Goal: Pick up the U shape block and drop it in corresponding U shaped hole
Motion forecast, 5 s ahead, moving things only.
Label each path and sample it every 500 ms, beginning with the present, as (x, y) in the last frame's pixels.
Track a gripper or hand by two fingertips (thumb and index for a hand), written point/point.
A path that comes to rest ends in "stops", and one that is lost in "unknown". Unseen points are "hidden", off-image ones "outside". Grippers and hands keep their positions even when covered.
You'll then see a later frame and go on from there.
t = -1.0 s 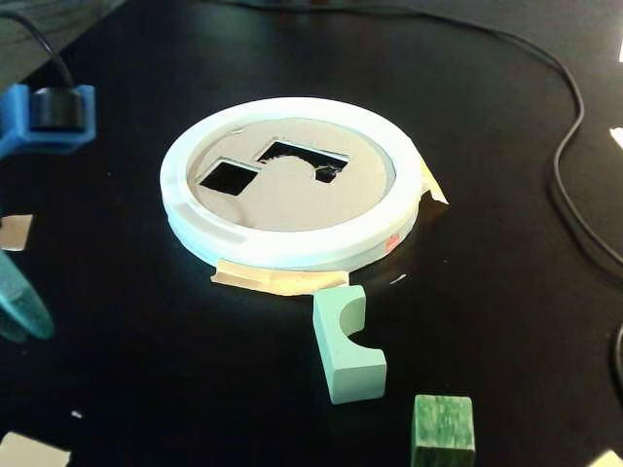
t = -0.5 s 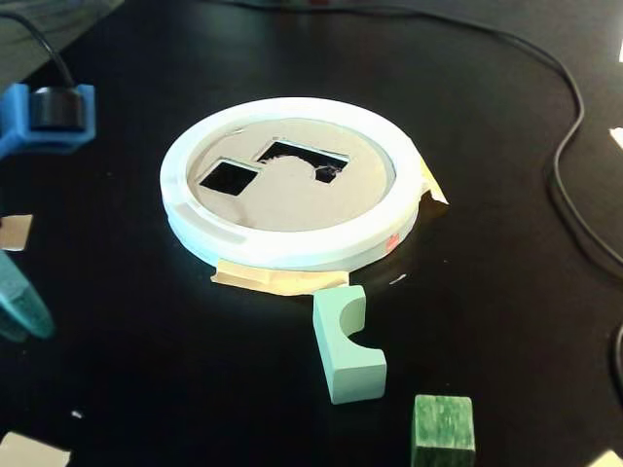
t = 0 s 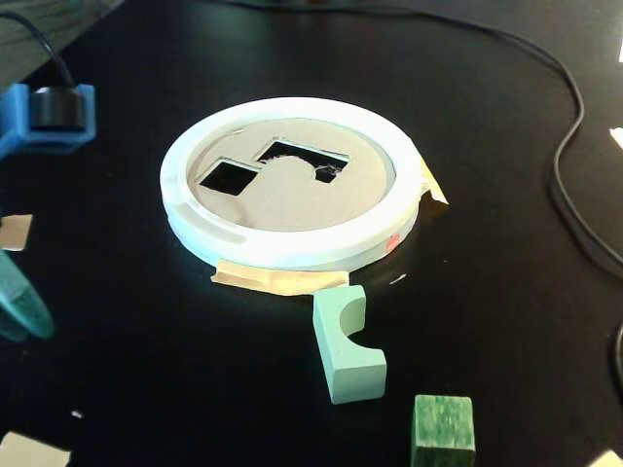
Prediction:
mint green U-shaped block: (347, 344) (347, 344) (347, 344) (347, 344) (347, 344) (334, 344) (308, 341) (277, 274) (226, 120) (226, 36) (327, 84)
gripper: (35, 323)/(2, 322) (34, 272)/(15, 296) (147, 187)/(85, 230) (269, 257)/(142, 283) (311, 295)/(170, 307) (314, 326)/(194, 330) (315, 332)/(310, 332) (282, 313)/(278, 312) (231, 142)/(229, 141) (239, 44)/(238, 41) (335, 89)/(334, 86)

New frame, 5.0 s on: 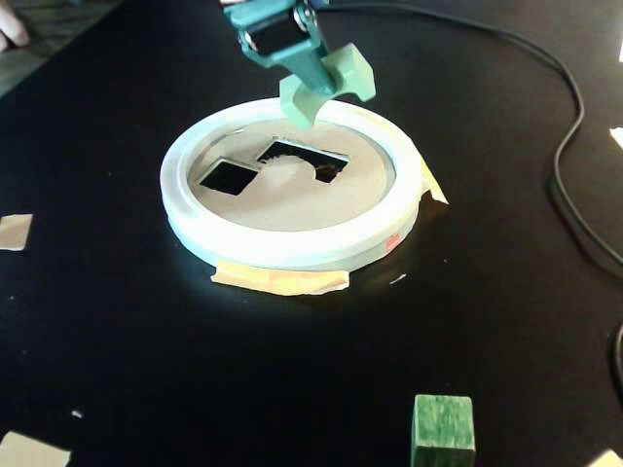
mint green U-shaped block: (327, 84) (315, 112) (297, 138) (308, 152) (300, 143) (298, 137) (298, 140) (300, 153) stops
human hand: (10, 14)/(24, 42) (19, 14)/(32, 41) (21, 14)/(33, 41) (24, 14)/(36, 42) (27, 12)/(39, 39) (28, 12)/(40, 38) (27, 12)/(39, 39) (27, 12)/(39, 41) (23, 12)/(35, 39) outside outside
gripper: (335, 89)/(334, 86) (323, 117)/(323, 114) (299, 148)/(299, 145) (311, 165)/(311, 162) (300, 155)/(302, 152) (292, 145)/(294, 139) (302, 155)/(312, 120) (316, 179)/(330, 141) (335, 158)/(330, 124) (311, 171)/(259, 174) (126, 219)/(76, 224)

